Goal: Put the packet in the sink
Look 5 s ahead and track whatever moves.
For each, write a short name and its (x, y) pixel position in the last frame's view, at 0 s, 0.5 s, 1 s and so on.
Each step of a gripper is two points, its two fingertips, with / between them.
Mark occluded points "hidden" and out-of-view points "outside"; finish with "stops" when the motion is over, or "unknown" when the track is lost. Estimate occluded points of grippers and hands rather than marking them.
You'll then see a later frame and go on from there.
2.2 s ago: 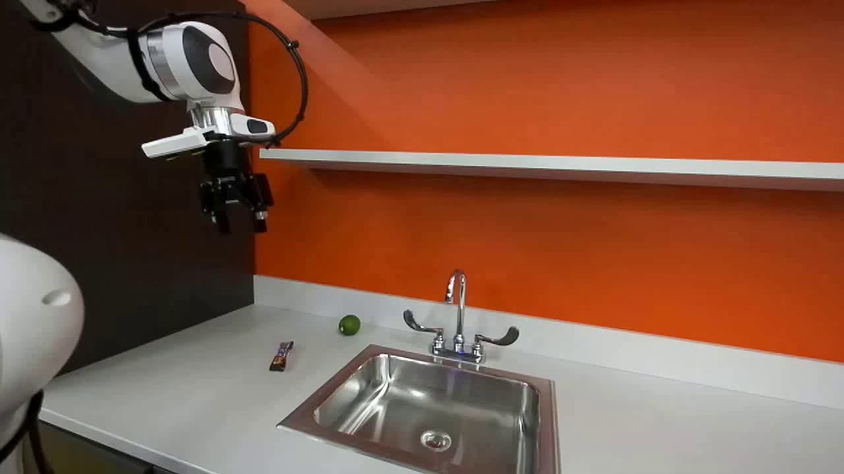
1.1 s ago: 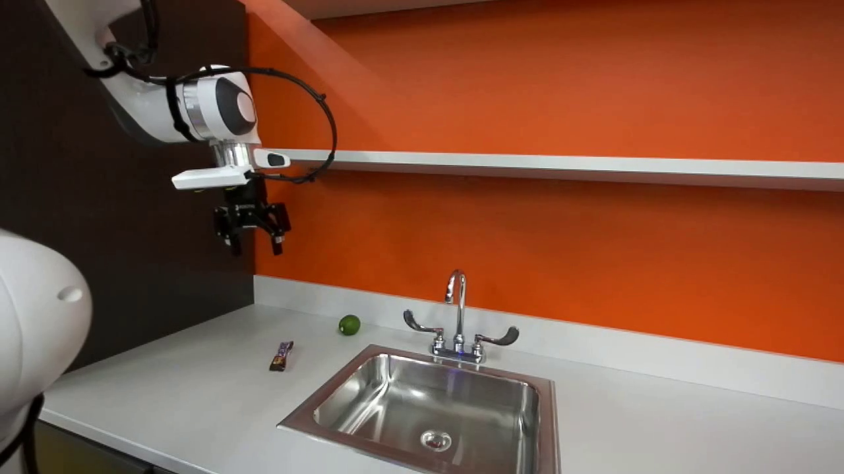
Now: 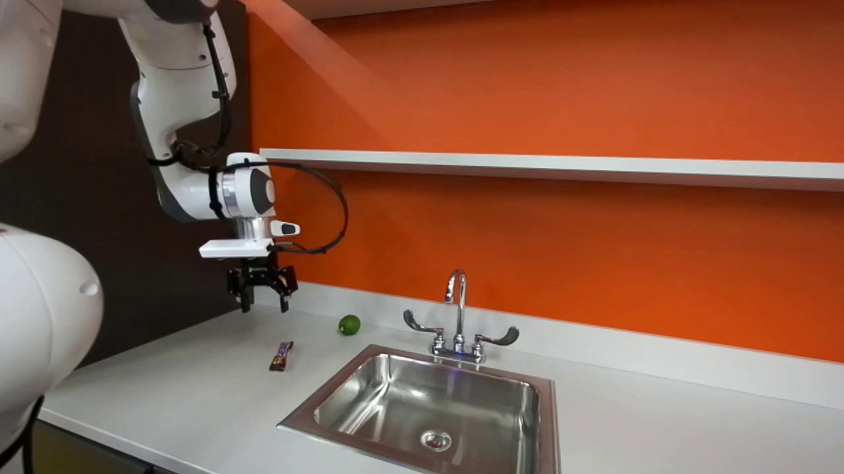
candy bar packet: (281, 355) (281, 355) (281, 355) (281, 355) (281, 355) (281, 355) (283, 355) (288, 348) (294, 330) (301, 320) (326, 335)
gripper: (286, 310)/(249, 312) (291, 321)/(256, 322) (294, 334)/(258, 335) (297, 340)/(261, 341) (300, 348)/(265, 350) (300, 353)/(266, 355) (293, 355)/(280, 356) (298, 351)/(290, 351) (303, 327)/(297, 328) (307, 317)/(300, 317) (334, 334)/(328, 334)

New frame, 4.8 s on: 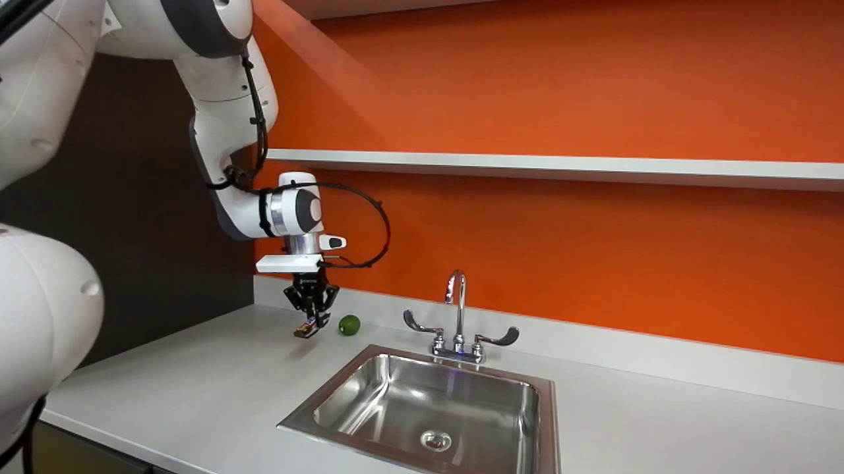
candy bar packet: (311, 325) (348, 349) (372, 370) (388, 386) (394, 398) (394, 409) (391, 417) (388, 422) (387, 425) stops
gripper: (321, 325)/(314, 325) (357, 349)/(351, 349) (384, 372)/(378, 370) (399, 388)/(393, 385) (404, 399)/(397, 396) (404, 410)/(398, 407) (399, 420)/(394, 417) (397, 425)/(391, 422) (395, 429)/(389, 426) (399, 430)/(385, 423) (409, 424)/(381, 409)

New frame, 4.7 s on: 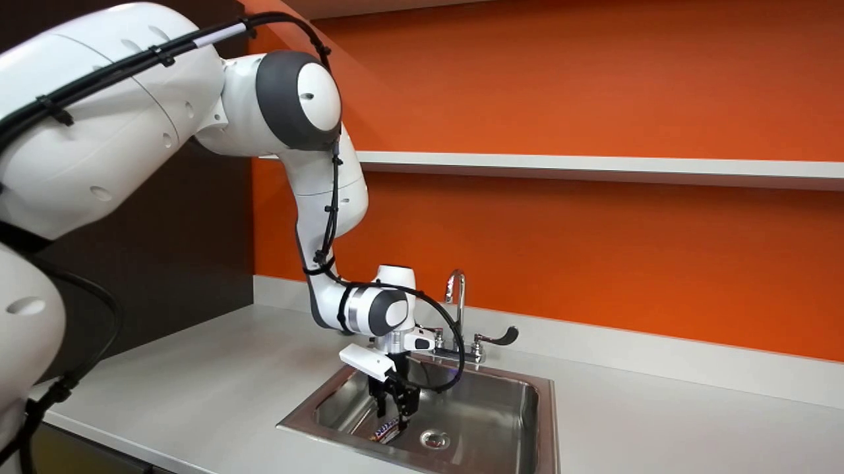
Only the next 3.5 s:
gripper: (403, 429)/(382, 418) (411, 417)/(383, 404) (416, 403)/(388, 390) (411, 387)/(384, 375) (391, 368)/(362, 357) (360, 350)/(329, 341) (336, 339)/(300, 338) (308, 347)/(269, 346)

